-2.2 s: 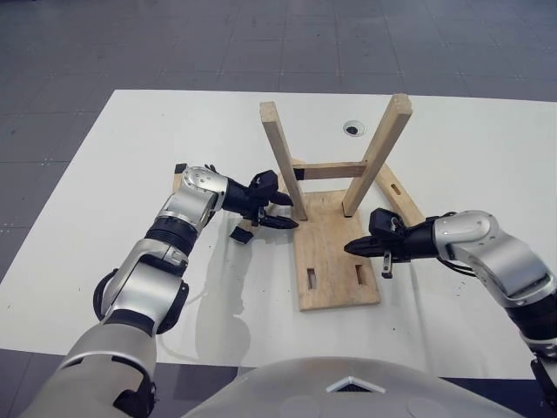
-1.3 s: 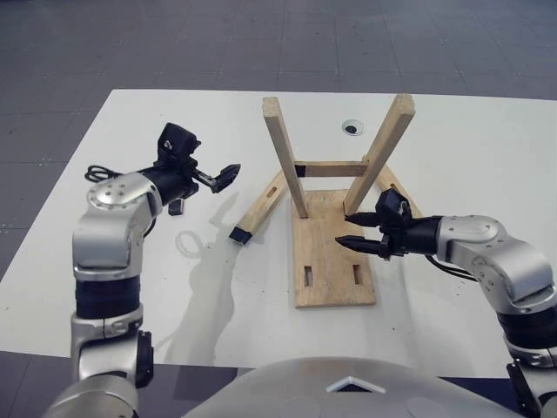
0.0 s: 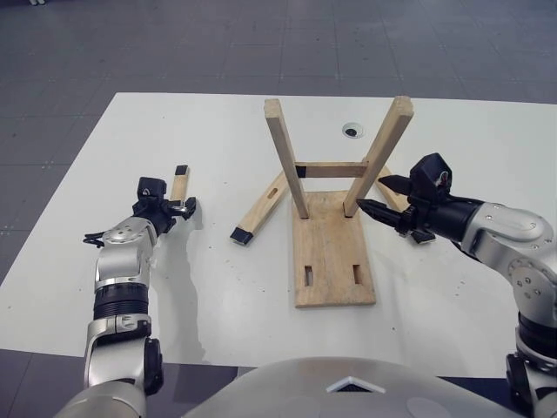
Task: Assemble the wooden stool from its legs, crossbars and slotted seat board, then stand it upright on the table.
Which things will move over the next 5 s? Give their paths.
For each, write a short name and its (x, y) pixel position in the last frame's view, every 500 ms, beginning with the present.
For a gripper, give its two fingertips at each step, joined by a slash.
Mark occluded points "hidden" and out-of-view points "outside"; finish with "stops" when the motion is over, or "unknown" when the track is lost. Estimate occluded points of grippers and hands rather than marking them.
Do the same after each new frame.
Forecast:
short wooden crossbar with black ends: (178, 190) (146, 139) (113, 88) (94, 57) hidden hidden hidden hidden (478, 82) (430, 138) (412, 159)
left gripper: (193, 199)/(158, 195) (163, 155)/(133, 154) (132, 112)/(107, 113) (165, 67)/(140, 68) (293, 19)/(263, 20) (335, 0)/(310, 0) (329, 0)/(305, 0) (328, 0)/(245, 0) (146, 0)/(60, 0) (130, 0)/(47, 0) (142, 0)/(61, 0)
right gripper: (356, 202)/(378, 179) (354, 139)/(380, 124) (351, 77)/(382, 70) (350, 39)/(383, 37) outside outside outside outside (468, 66)/(484, 61) (422, 125)/(436, 122) (404, 146)/(418, 143)

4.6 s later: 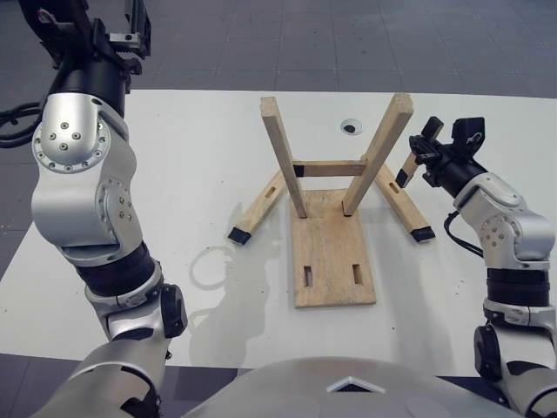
short wooden crossbar with black ends: (419, 152) (411, 161) (410, 165) (420, 179) (440, 198) (440, 194) (440, 195) (439, 197) (438, 199) (431, 199) (427, 199)
slotted wooden leg with black tip: (399, 199) (399, 199) (399, 199) (406, 208) (421, 226) (418, 225) (418, 224) (418, 224) (418, 225) (415, 226) (413, 226)
left gripper: (138, 0)/(54, 0) (144, 0)/(63, 0) (159, 0)/(81, 0) (171, 2)/(94, 2) (177, 8)/(99, 7) (176, 14)/(101, 13) (175, 13)/(99, 11) (175, 10)/(99, 10) (171, 2)/(93, 2) (163, 22)/(87, 21) (163, 25)/(88, 24)
right gripper: (410, 140)/(424, 137) (402, 148)/(416, 145) (402, 153)/(416, 150) (413, 167)/(427, 164) (433, 183)/(450, 181) (426, 167)/(453, 165) outside outside (499, 30)/(532, 35) (437, 193)/(487, 192) (414, 244)/(457, 241)

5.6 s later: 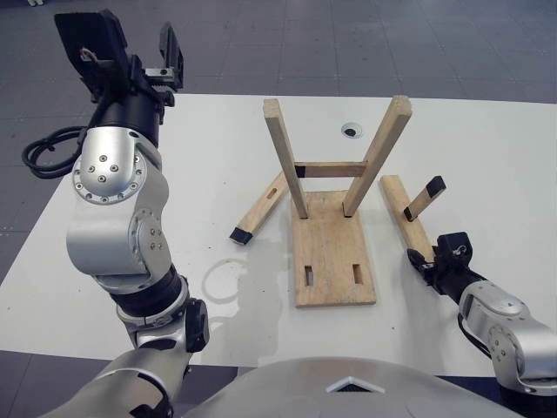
short wooden crossbar with black ends: (425, 199) hidden hidden hidden (305, 1) (344, 47) (356, 114) (333, 174) (338, 182) (343, 190) (348, 202)
slotted wooden leg with black tip: (410, 225) (453, 69) (387, 14) (297, 29) (281, 52) (266, 82) (261, 127) (265, 182) (270, 189) (276, 196) (288, 212)
left gripper: (167, 22)/(91, 21) (196, 6)/(150, 6) (257, 0)/(234, 0) (309, 0)/(297, 0) (308, 10)/(291, 3) (325, 90)/(295, 71) (330, 166)/(298, 144) (317, 211)/(292, 193) (320, 218)/(294, 199) (324, 225)/(297, 205) (332, 235)/(307, 215)
right gripper: (408, 249)/(436, 246) (452, 71)/(479, 70) (399, 40)/(425, 29) (325, 89)/(349, 66) (328, 79)/(354, 64) (348, 159)/(379, 142) (360, 238)/(393, 216) (363, 266)/(394, 243) (367, 260)/(398, 236) (372, 254)/(401, 229) (371, 253)/(400, 228)

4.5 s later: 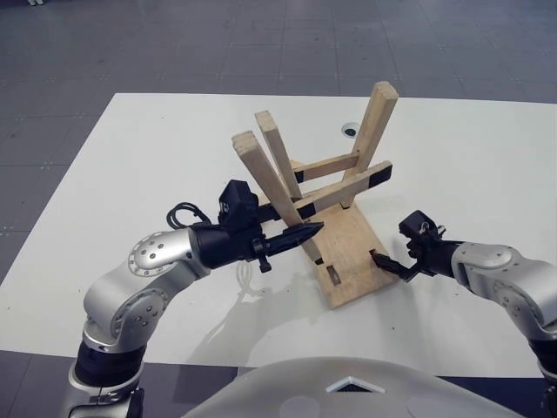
wooden seat board with two legs and crossbar: (334, 211) (334, 212) (333, 213) (329, 208) (325, 202) (327, 200) (333, 204) (337, 207) (329, 218) (314, 227) (315, 213)
short wooden crossbar with black ends: (343, 190) (348, 202) (352, 214) (351, 218) (349, 222) (350, 234) (345, 246) (348, 250) (344, 267) (333, 279) (328, 258)
slotted wooden leg with black tip: (276, 196) (288, 212) (300, 228) (298, 231) (295, 233) (295, 244) (284, 247) (286, 247) (280, 269) (267, 291) (264, 261)
left gripper: (324, 225)/(297, 205) (332, 235)/(307, 215) (340, 244)/(317, 226) (337, 248)/(319, 228) (331, 250)/(319, 227) (326, 257)/(318, 233) (319, 267)/(315, 240) (320, 269)/(318, 242) (309, 288)/(311, 260) (291, 305)/(295, 271) (285, 282)/(286, 239)
right gripper: (372, 254)/(401, 229) (371, 253)/(400, 228) (371, 253)/(400, 227) (368, 253)/(397, 227) (376, 240)/(409, 215) (413, 188)/(458, 170) (396, 192)/(439, 173) (363, 219)/(397, 195) (344, 236)/(372, 208) (346, 236)/(375, 209) (350, 238)/(380, 213)

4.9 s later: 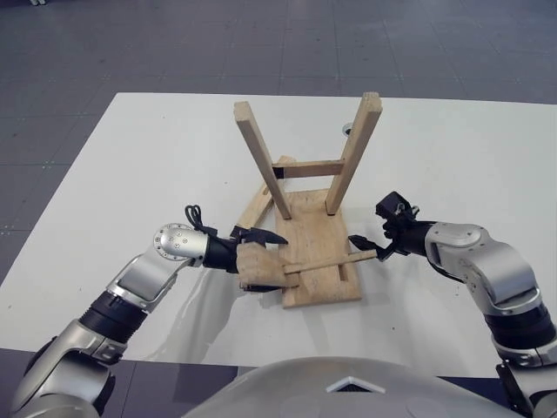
wooden seat board with two legs and crossbar: (314, 216) (316, 202) stops
short wooden crossbar with black ends: (330, 262) (320, 242) stops
slotted wooden leg with black tip: (265, 267) (258, 235) stops
slotted wooden leg with black tip: (263, 199) (259, 198) (259, 198) (259, 198) (259, 198) (258, 197) (273, 99) (298, 3) (325, 8) (359, 39) (419, 173)
left gripper: (285, 286)/(288, 242) (283, 267)/(277, 229) (280, 253)/(263, 222) (277, 238)/(250, 216) (274, 223)/(237, 209) (255, 227)/(233, 218) (273, 118)/(254, 111) (304, 18)/(281, 11) (319, 45)/(296, 31) (307, 66)/(282, 50) (182, 62)/(157, 60)
right gripper: (348, 237)/(379, 211) (356, 245)/(387, 221) (356, 244)/(388, 220) (357, 243)/(388, 219) (357, 242)/(389, 219) (410, 162)/(461, 145) (391, 73)/(438, 65) (364, 0)/(401, 0) (362, 0)/(393, 0) (365, 33)/(387, 31) (385, 200)/(388, 184)

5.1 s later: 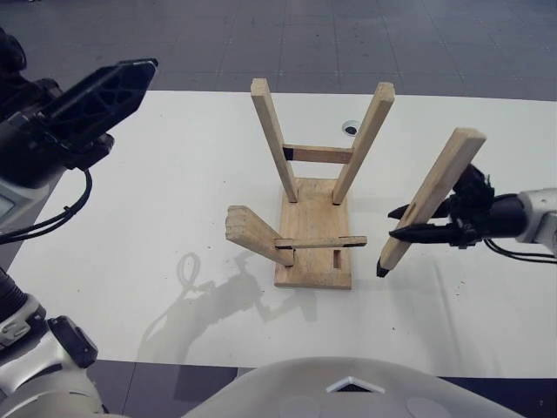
wooden seat board with two legs and crossbar: (316, 202) (316, 202) (316, 202) (315, 202) (315, 201) (314, 200) (311, 200) (309, 201) (303, 194) (300, 190) (299, 188)
short wooden crossbar with black ends: (320, 242) (320, 242) (320, 242) (318, 241) (317, 240) (316, 238) (317, 237) (316, 237) (302, 228) (295, 223) (292, 220)
slotted wooden leg with black tip: (258, 235) (258, 235) (257, 235) (255, 233) (254, 231) (253, 229) (255, 231) (253, 234) (240, 220) (234, 212) (232, 209)
slotted wooden leg with black tip: (432, 199) (439, 218) (436, 217) (413, 233) (408, 230) (402, 227) (391, 227) (380, 226) (362, 218) (354, 214) (351, 212)
left gripper: (158, 62)/(132, 62) (200, 118)/(190, 107) (215, 125)/(202, 113) (220, 125)/(206, 114) (225, 124)/(209, 112) (229, 123)/(212, 111) (235, 124)/(217, 112) (237, 119)/(218, 110) (259, 24)/(213, 22) (301, 125)/(270, 97) (329, 219)/(313, 169)
right gripper: (389, 233)/(388, 215) (388, 245)/(387, 222) (378, 236)/(380, 210) (362, 255)/(362, 230) (357, 254)/(357, 229) (352, 253)/(351, 228) (345, 253)/(344, 227) (338, 253)/(337, 229) (324, 245)/(325, 221) (318, 240)/(320, 217) (316, 238)/(318, 215)

